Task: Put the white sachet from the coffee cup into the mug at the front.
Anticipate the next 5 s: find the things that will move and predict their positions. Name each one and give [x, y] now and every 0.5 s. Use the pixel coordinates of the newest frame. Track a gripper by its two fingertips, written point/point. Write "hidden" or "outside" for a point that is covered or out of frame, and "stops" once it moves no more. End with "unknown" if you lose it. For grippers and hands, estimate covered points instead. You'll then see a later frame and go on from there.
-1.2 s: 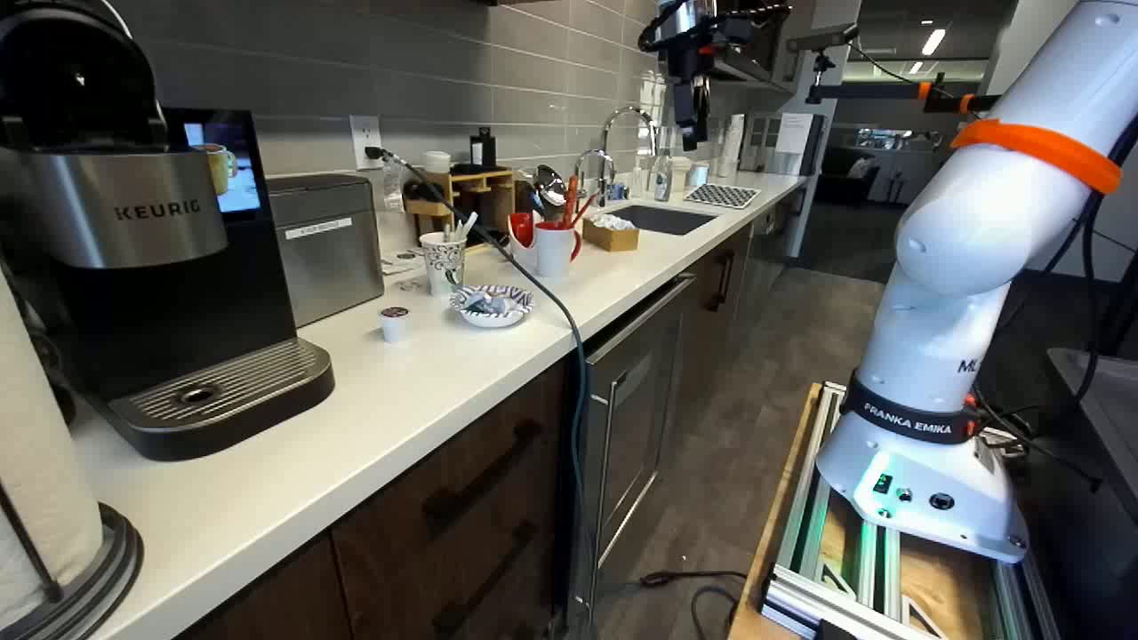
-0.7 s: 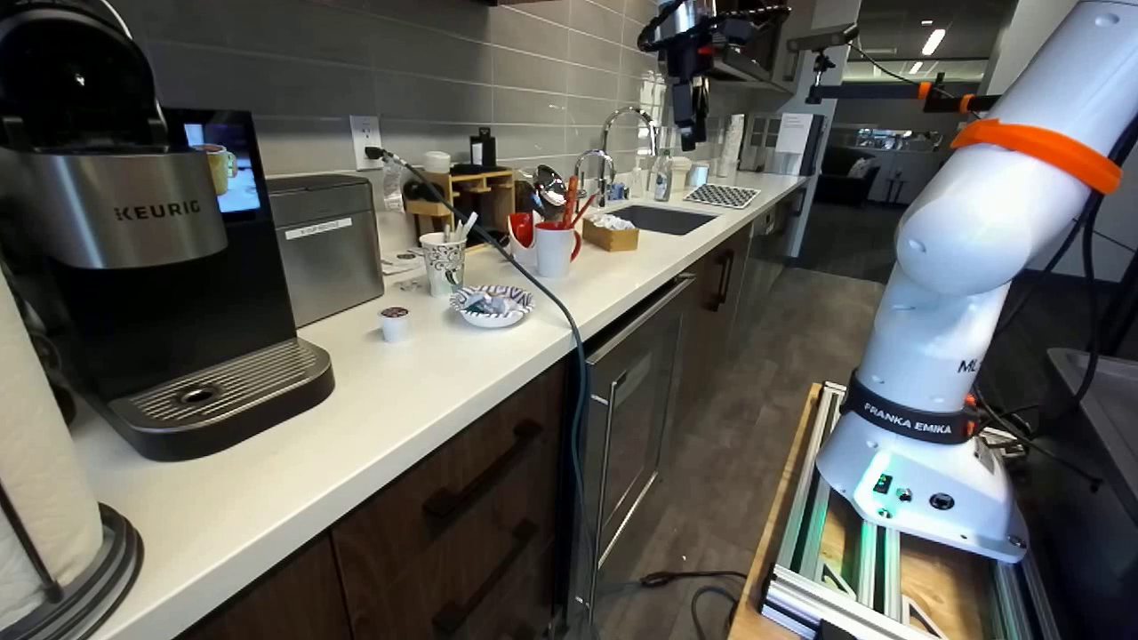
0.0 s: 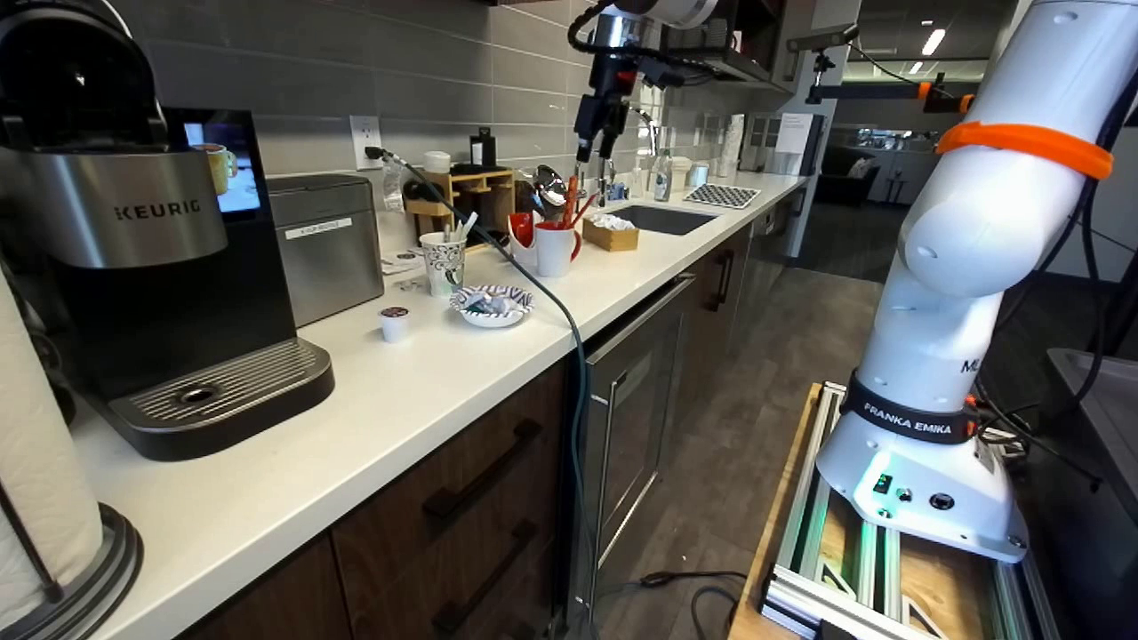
white stick sachet: [455, 249] [455, 249] [455, 249] [455, 249] [455, 249] [455, 249] [455, 249] [455, 249] [453, 250] [453, 241] [458, 203]
gripper: [603, 158]/[584, 162] [582, 171]/[561, 176] [542, 175]/[515, 178] [496, 215]/[467, 218] [492, 223]/[465, 227] [484, 221]/[459, 225] [475, 226]/[454, 230] [467, 234]/[459, 236] [458, 231]/[457, 231] [466, 214]/[464, 215] [475, 179]/[473, 180]

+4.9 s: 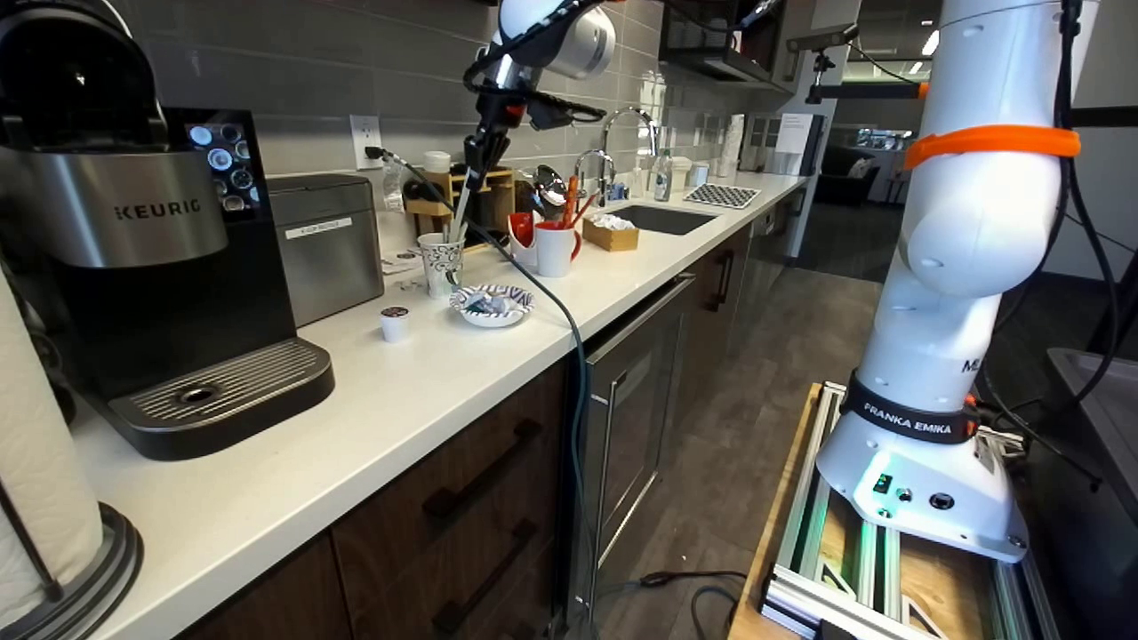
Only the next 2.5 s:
white stick sachet: [457, 217] [465, 167] [532, 162] [572, 188] [567, 206] [562, 226]
gripper: [474, 189]/[473, 190] [478, 140]/[477, 141] [547, 132]/[545, 133] [585, 157]/[583, 158] [580, 174]/[578, 174] [582, 188]/[567, 190]

